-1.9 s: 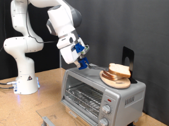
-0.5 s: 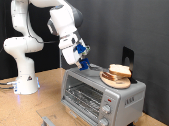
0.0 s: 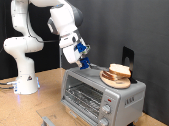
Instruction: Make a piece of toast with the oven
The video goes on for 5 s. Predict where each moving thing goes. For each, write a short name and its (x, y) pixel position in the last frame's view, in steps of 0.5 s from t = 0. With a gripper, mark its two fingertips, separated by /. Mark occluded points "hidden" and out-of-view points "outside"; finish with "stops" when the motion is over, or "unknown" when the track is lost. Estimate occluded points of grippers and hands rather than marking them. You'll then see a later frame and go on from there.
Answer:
slice of white bread: (120, 70) (120, 71) (120, 71) (121, 71) (121, 72) (121, 72) (121, 71) (117, 68) (111, 63) (105, 59) (93, 61)
metal spatula with blue grip block: (89, 64) (90, 64) (92, 65) (95, 65) (98, 66) (101, 68) (104, 68) (103, 65) (97, 60) (92, 58) (79, 59)
gripper: (82, 65)/(84, 63) (83, 65)/(84, 62) (84, 67)/(86, 64) (88, 66)/(90, 63) (91, 67)/(93, 64) (94, 68)/(96, 66) (98, 69)/(99, 66) (100, 67)/(101, 64) (92, 62)/(93, 59) (87, 60)/(88, 57) (72, 60)/(73, 57)

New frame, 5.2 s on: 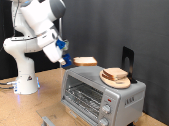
slice of white bread: (85, 61) (69, 65) (59, 68) (56, 78) (54, 91) (53, 98) (59, 99) (67, 98) (75, 97) (81, 96) (83, 95)
metal spatula with blue grip block: (71, 60) (54, 64) (44, 67) (40, 76) (38, 88) (37, 95) (44, 97) (53, 96) (61, 94) (67, 92) (69, 92)
gripper: (64, 63)/(64, 60) (45, 67)/(46, 64) (37, 68)/(39, 65) (33, 78)/(35, 75) (31, 91)/(33, 87) (30, 98)/(32, 94) (34, 99)/(36, 95) (50, 98)/(51, 94) (55, 96)/(56, 92) (62, 94)/(62, 90) (65, 93)/(65, 90)

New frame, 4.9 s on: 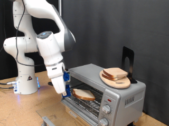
slice of white bread: (83, 95) (82, 96) (82, 97) (85, 95) (86, 94) stops
metal spatula with blue grip block: (70, 91) (66, 93) (64, 94) (67, 92) (68, 91) (64, 90) (61, 90) (50, 87) (46, 83) (48, 66) (54, 56)
gripper: (65, 93)/(65, 89) (61, 95)/(61, 91) (59, 96)/(59, 92) (62, 94)/(62, 90) (64, 92)/(64, 88) (65, 91)/(65, 87) (56, 92)/(56, 88) (44, 89)/(44, 85) (39, 85)/(40, 81) (42, 71)/(42, 67) (42, 59)/(42, 55)

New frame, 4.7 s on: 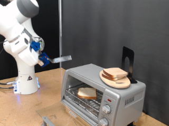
metal spatula with blue grip block: (49, 59) (57, 54) (69, 47) (83, 43) (85, 52) (87, 60) (87, 64) (88, 65) stops
gripper: (42, 64)/(42, 60) (46, 59)/(45, 55) (64, 50)/(64, 47) (80, 47)/(78, 44) (83, 54)/(82, 52) (83, 63)/(81, 60) (83, 68)/(83, 65) (84, 72)/(82, 66) (83, 71)/(81, 65) (81, 64)/(79, 58) (75, 57)/(72, 51)

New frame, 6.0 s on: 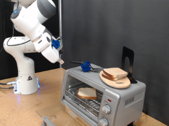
gripper: (62, 61)/(62, 55) (58, 65)/(58, 55) (50, 68)/(53, 56) (52, 70)/(56, 57) (48, 76)/(53, 62) (41, 84)/(47, 71) (33, 95)/(40, 82) (30, 98)/(38, 85) (30, 102)/(37, 89) (34, 113)/(41, 100) (38, 118)/(45, 105)

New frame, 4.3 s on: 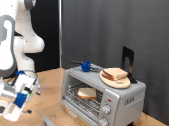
glass oven door with grey handle: (64, 119) (64, 119) (64, 119) (64, 117) (66, 110) (68, 107) (64, 118) stops
gripper: (32, 110)/(39, 96) (37, 117)/(44, 104) (40, 118)/(47, 106) (45, 111)/(50, 99) (47, 98)/(50, 85) (53, 85)/(55, 71) (62, 73)/(63, 60) (57, 73)/(60, 60) (43, 85)/(48, 72) (34, 102)/(42, 90) (38, 114)/(46, 102)

